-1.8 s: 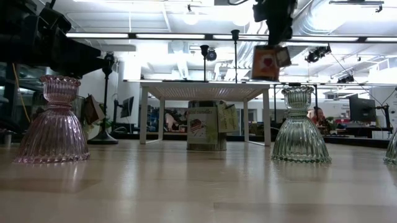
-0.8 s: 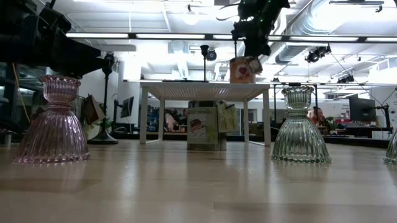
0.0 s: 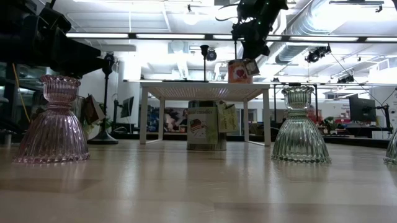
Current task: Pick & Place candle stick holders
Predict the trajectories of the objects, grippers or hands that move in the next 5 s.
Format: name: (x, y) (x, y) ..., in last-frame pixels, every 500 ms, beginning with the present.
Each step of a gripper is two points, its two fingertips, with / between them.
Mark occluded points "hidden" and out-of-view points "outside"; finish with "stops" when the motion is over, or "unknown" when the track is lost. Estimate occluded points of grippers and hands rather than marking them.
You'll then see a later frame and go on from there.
robot's right gripper: (244, 67)/(244, 67) (243, 67)/(244, 68) (254, 56)/(258, 58) (269, 55)/(271, 58) (277, 69)/(275, 72) (273, 69)/(274, 75) (261, 73)/(260, 78) (246, 80)/(242, 83) (240, 100)/(234, 103) (219, 118)/(215, 120) (201, 123)/(199, 124)

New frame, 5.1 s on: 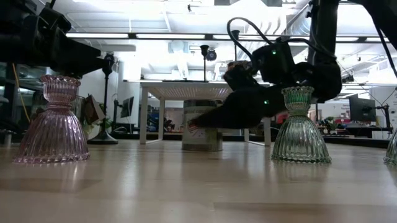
green-labelled candle tin: (202, 125) (202, 125) (198, 94) (195, 60) (197, 53) (202, 61) (202, 66) stops
robot's right gripper: (195, 121)/(193, 122) (193, 120)/(190, 123) (193, 101)/(191, 107) (185, 45)/(190, 53) (188, 55)/(200, 60) (191, 58)/(203, 63) (189, 64)/(201, 68) (190, 65)/(203, 70) (188, 58)/(202, 63) (186, 51)/(200, 56) (193, 36)/(204, 42)

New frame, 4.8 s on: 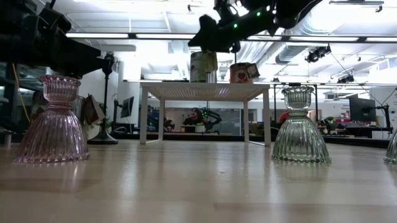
green-labelled candle tin: (203, 68) (203, 68) (203, 68) (203, 69) (205, 69) (206, 70) (210, 71) stops
robot's right gripper: (189, 43)/(203, 48) (195, 35)/(201, 39) (185, 54)/(185, 54) (189, 62)/(189, 62) (198, 70)/(198, 70) (203, 70)/(203, 70) (213, 73)/(213, 73) (215, 68)/(215, 68) (230, 76)/(230, 76) (214, 71)/(214, 71) (210, 77)/(210, 77)

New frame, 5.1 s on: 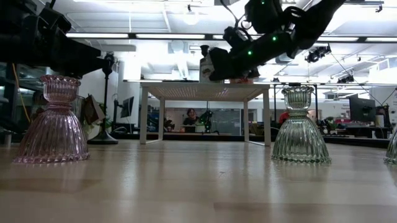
robot's right gripper: (211, 78)/(211, 78) (213, 80)/(214, 80) (214, 80)/(214, 80) (213, 79)/(213, 79) (216, 70)/(216, 70) (231, 74)/(231, 74) (255, 73)/(255, 73) (273, 74)/(273, 74) (281, 69)/(281, 69) (341, 88)/(341, 88) outside

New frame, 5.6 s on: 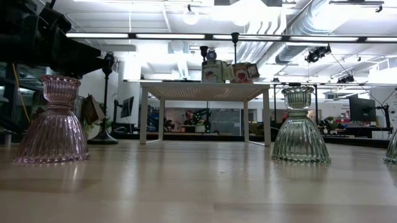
green glass candlestick holder: (396, 125) (396, 126) (396, 126) (396, 126) (396, 126) (396, 126) (396, 125) (380, 108) (359, 88) (330, 65) (278, 49)
robot's right gripper: outside outside outside/(375, 110) outside/(389, 114) outside/(380, 108) outside/(380, 108) outside/(388, 106) outside/(387, 105) (385, 79)/(368, 85) (326, 48)/(317, 55) (273, 41)/(272, 45)

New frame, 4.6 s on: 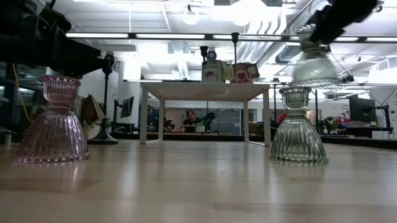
green glass candlestick holder: (314, 58) (264, 46) (245, 58) (242, 70) stops
robot's right gripper: (309, 43)/(303, 49) (262, 35)/(263, 38) (242, 45)/(246, 48) (238, 57)/(243, 59) (237, 60)/(243, 63) (238, 62)/(244, 64) (237, 62)/(244, 64) (235, 60)/(241, 62) (233, 63)/(239, 66) (232, 63)/(241, 67) (233, 58)/(245, 62)

